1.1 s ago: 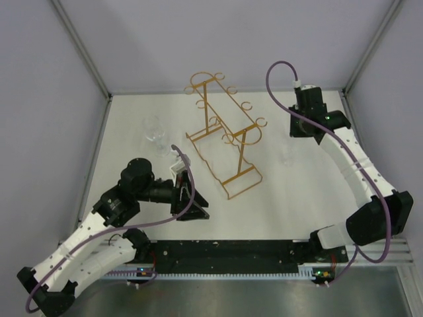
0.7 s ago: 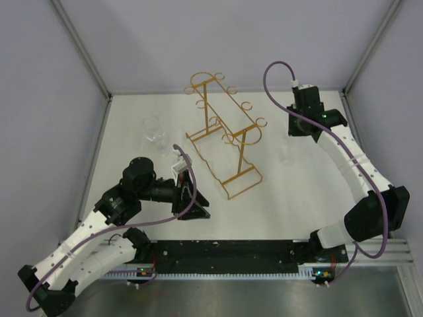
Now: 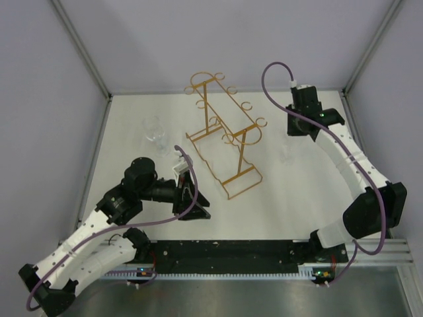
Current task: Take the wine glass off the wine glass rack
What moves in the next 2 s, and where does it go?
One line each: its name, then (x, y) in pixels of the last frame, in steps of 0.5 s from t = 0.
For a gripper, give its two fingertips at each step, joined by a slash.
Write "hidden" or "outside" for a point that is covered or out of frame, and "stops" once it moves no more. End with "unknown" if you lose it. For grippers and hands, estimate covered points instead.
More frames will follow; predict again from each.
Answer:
robot's left gripper: (209, 205)/(211, 216) (210, 205)/(210, 217) (208, 201)/(210, 214) (199, 184)/(207, 202) (193, 173)/(205, 190)
robot's right gripper: (292, 131)/(294, 131) (290, 127)/(298, 126) (290, 118)/(308, 118) (286, 116)/(314, 116) (299, 110)/(327, 111)

